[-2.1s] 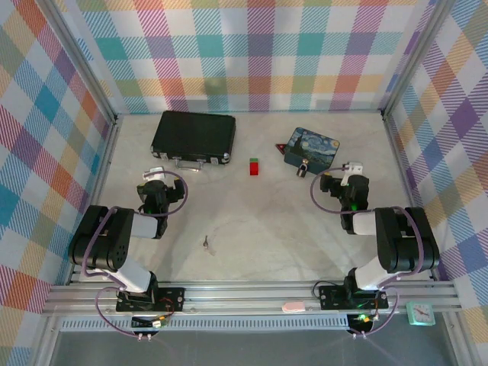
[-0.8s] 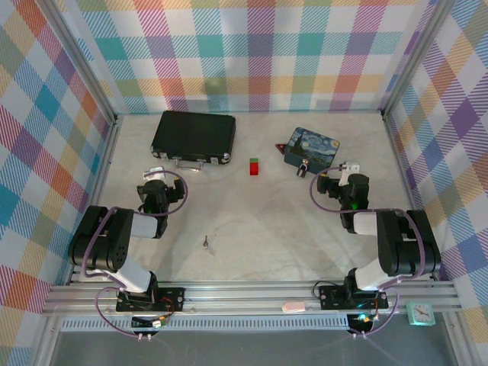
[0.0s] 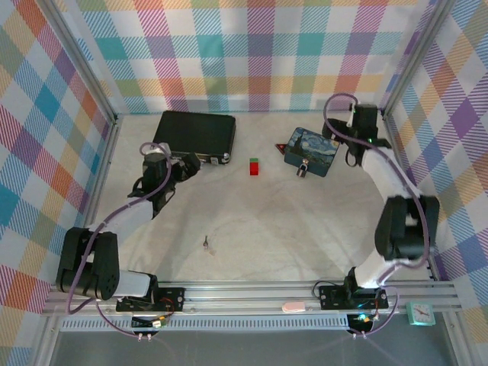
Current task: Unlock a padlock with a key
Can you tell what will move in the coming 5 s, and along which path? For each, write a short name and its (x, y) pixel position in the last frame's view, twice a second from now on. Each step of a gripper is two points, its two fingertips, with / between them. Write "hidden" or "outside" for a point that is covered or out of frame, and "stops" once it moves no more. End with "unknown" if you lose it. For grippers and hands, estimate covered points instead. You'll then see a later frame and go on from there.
blue Starry Night tin box: (311, 151) (311, 151) (307, 156) (302, 181) (301, 191) (291, 191) (269, 189) (258, 188) stops
small black padlock: (302, 170) (302, 170) (301, 174) (303, 202) (306, 213) (298, 213) (279, 210) (270, 208) (270, 208) (270, 208) hidden
robot's left gripper: (172, 164)/(193, 155) (189, 171)/(211, 164) (187, 171)/(209, 164) (183, 170)/(205, 162) (182, 179)/(204, 170) (181, 181)/(203, 172) (176, 188)/(199, 179) (189, 221)/(205, 218) (203, 244)/(210, 245) (229, 232)/(237, 232) (200, 209)/(214, 204)
robot's right gripper: (333, 124)/(359, 129) (309, 119)/(332, 122) (285, 134)/(306, 129) (269, 163)/(290, 157) (296, 158)/(322, 155) (301, 180)/(323, 181) (267, 171)/(283, 172) (274, 165)/(298, 167) (281, 173)/(306, 176) (279, 177)/(303, 180) (240, 222)/(256, 215)

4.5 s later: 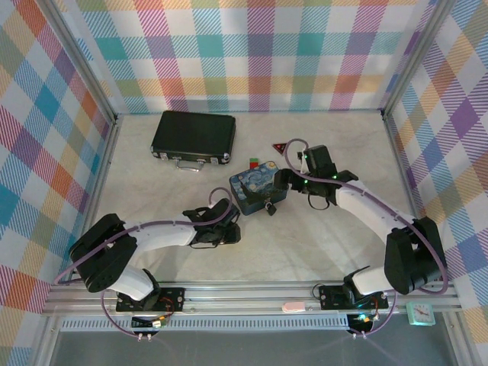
small silver keys on ring: hidden hidden (236, 239) (236, 239) hidden (230, 208) (224, 201) (223, 195) (222, 189) (222, 183) (221, 178)
robot's left gripper: (229, 232)/(237, 232) (199, 209)/(213, 204) (169, 202)/(182, 191) (171, 201)/(184, 190) (180, 200)/(190, 189) (205, 192)/(213, 183) (212, 182)/(216, 178) (212, 178)/(212, 178) (215, 169)/(215, 169) (216, 161)/(216, 161) (215, 162)/(216, 162)
robot's right gripper: (279, 178)/(303, 180) (239, 223)/(255, 216) (223, 233)/(234, 224) (229, 229)/(233, 226) (235, 219)/(235, 219) (229, 196)/(229, 196) (223, 189)/(223, 189) (223, 187)/(226, 186) (228, 173)/(234, 170) (225, 171)/(227, 169) (222, 173)/(223, 172)

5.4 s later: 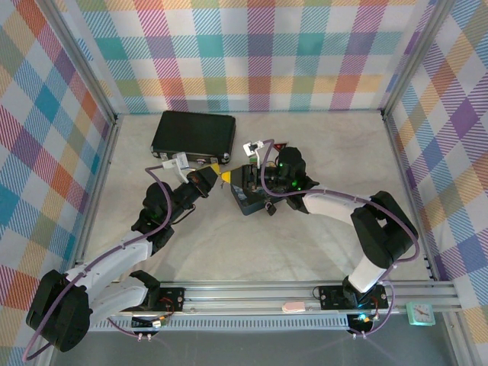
blue Starry Night tin box: (258, 188) (258, 188) (258, 188) (246, 192) (234, 197) (226, 202) (221, 201) (212, 193) stops
small black padlock: (270, 208) (270, 208) (270, 208) (261, 211) (252, 214) (246, 217) hidden hidden hidden hidden hidden
small silver keys on ring: (222, 180) (226, 183) hidden hidden hidden hidden hidden (287, 183) stops
robot's left gripper: (214, 162)/(215, 162) (201, 164)/(215, 161) (225, 184)/(241, 181) (225, 194)/(248, 190) (198, 193)/(220, 186) (210, 207)/(232, 200) (246, 218)/(269, 217) (224, 203)/(249, 201) (210, 216)/(229, 212) (218, 209)/(232, 206) (219, 206)/(226, 204)
robot's right gripper: (222, 172)/(223, 172) (227, 173)/(227, 173) (268, 174)/(268, 174) (299, 170)/(299, 170) (272, 171)/(273, 171) (249, 173)/(249, 173) (291, 173)/(292, 173) (293, 180)/(294, 180) stops

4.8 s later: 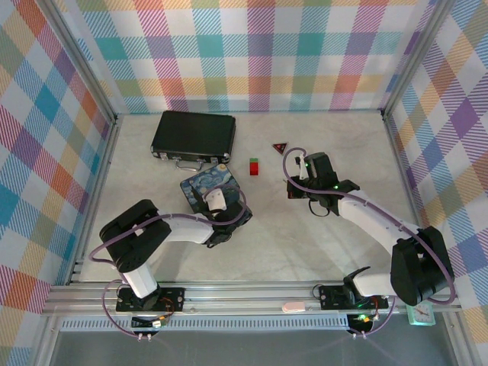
blue Starry Night tin box: (210, 191) (212, 191) (213, 191) (213, 191) (213, 190) (213, 188) (213, 186) (215, 186) (221, 180) (226, 176) (227, 176)
small silver keys on ring: (286, 183) (282, 186) (278, 190) (277, 198) (277, 198) (277, 198) (276, 199) (268, 205) (254, 213) (253, 211) (253, 208)
robot's left gripper: (218, 208)/(229, 205) (219, 206)/(226, 204) (225, 210)/(231, 207) (227, 210)/(233, 207) (226, 208)/(233, 205) (225, 207)/(233, 204) (231, 201)/(234, 200) (235, 201)/(237, 199) (240, 195)/(241, 194) stops
robot's right gripper: (291, 181)/(291, 181) (290, 183)/(290, 183) (282, 189)/(282, 189) (281, 196)/(281, 196) (280, 196)/(281, 196) (280, 196)/(281, 196) (281, 195)/(282, 195) (272, 198)/(272, 198) (257, 209)/(257, 210) stops

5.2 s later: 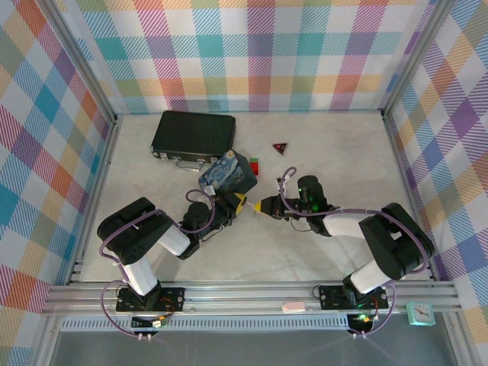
blue Starry Night tin box: (227, 176) (227, 176) (227, 176) (227, 175) (226, 175) (224, 173) (223, 173) (226, 178) (228, 184) stops
small black padlock: (240, 197) (240, 197) (240, 197) (239, 196) (237, 195) (235, 192) (233, 189) (235, 193) (237, 197) stops
small silver keys on ring: (252, 207) (251, 207) (250, 207) (248, 206) (245, 203) (243, 199) (242, 197) (245, 203) (248, 209) (249, 212) (249, 214)
robot's left gripper: (241, 196)/(242, 194) (241, 195)/(242, 194) (242, 195)/(242, 194) (242, 195)/(242, 193) (243, 195)/(243, 194) (240, 190)/(241, 189) (238, 186)/(239, 185) (238, 192)/(239, 191) (242, 198)/(244, 197) (244, 201)/(246, 200) (245, 201)/(246, 200)
robot's right gripper: (256, 204)/(256, 204) (254, 204)/(255, 204) (252, 204)/(253, 204) (251, 200)/(251, 200) (248, 199)/(248, 199) (246, 194)/(246, 194) (244, 189)/(244, 190) (244, 194)/(245, 198) (258, 198)/(264, 201) (249, 214)/(256, 209) (245, 214)/(251, 208)

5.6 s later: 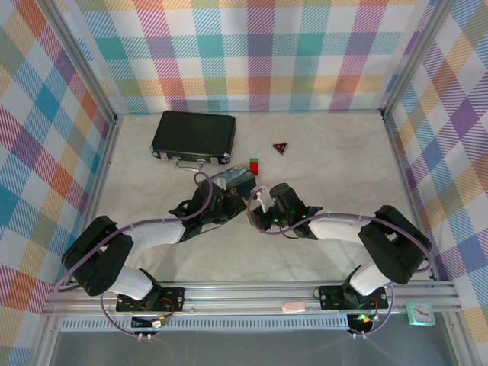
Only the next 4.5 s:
small silver keys on ring: (249, 216) (246, 217) stops
robot's left gripper: (244, 201)/(246, 200) (243, 199)/(245, 198) (240, 201)/(242, 200) (239, 209)/(240, 208) (241, 208)/(242, 207) (239, 211)/(241, 210) (239, 210)/(241, 208) (240, 208)/(241, 207) (240, 207)/(242, 206) (243, 201)/(245, 201)
robot's right gripper: (249, 211)/(250, 210) (248, 209)/(249, 209) (251, 205)/(253, 205) (246, 214)/(253, 211) (243, 219)/(248, 214) (240, 218)/(245, 212) (241, 220)/(246, 214) (241, 222)/(246, 216) (242, 217)/(244, 215) (243, 213)/(245, 212)

